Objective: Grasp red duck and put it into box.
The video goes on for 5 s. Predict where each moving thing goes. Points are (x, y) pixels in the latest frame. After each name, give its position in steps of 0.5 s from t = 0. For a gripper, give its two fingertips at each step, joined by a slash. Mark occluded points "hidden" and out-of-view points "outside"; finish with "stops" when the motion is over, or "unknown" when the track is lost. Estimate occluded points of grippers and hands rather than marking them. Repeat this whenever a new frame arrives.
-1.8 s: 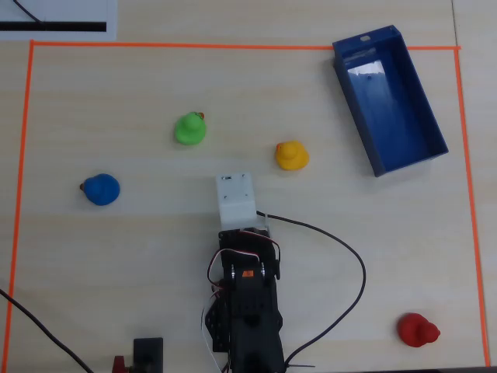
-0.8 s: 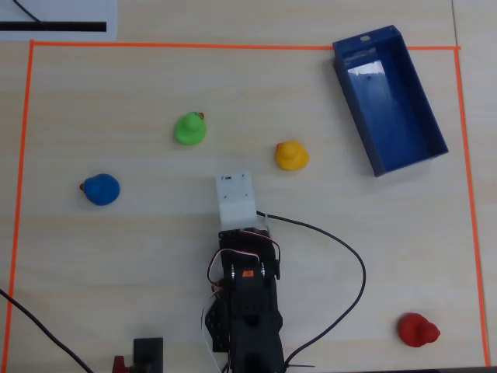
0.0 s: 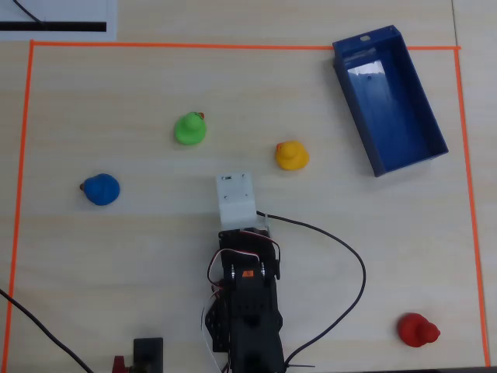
gripper: (244, 230)/(244, 230) (244, 230)/(244, 230) (244, 230)/(242, 230) (245, 223)/(245, 223) (291, 178)/(291, 178) (432, 204)/(421, 195) (474, 318)/(470, 288) (454, 370)/(454, 329) (440, 367)/(437, 326) (426, 349)/(420, 310) (426, 347)/(419, 309)

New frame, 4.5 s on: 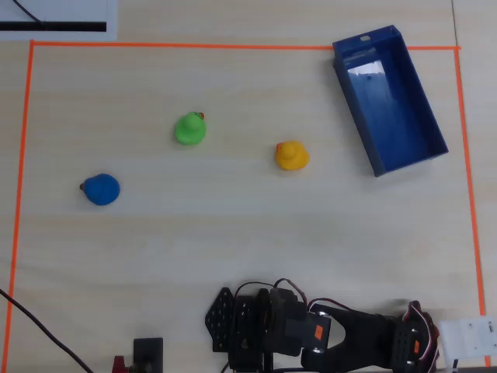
red rubber duck: (417, 330) (417, 330) hidden hidden (439, 191) (407, 123) (404, 118) (400, 113) (397, 110) (395, 115) (394, 119)
gripper: (426, 349)/(420, 310) (426, 347)/(419, 309) (427, 343)/(425, 335) (447, 318)/(446, 311) (448, 185)/(445, 178) (426, 119)/(422, 113) (425, 115)/(421, 110) (419, 118)/(414, 113) (413, 124)/(403, 112) (355, 122)/(355, 122) (258, 215)/(258, 215)

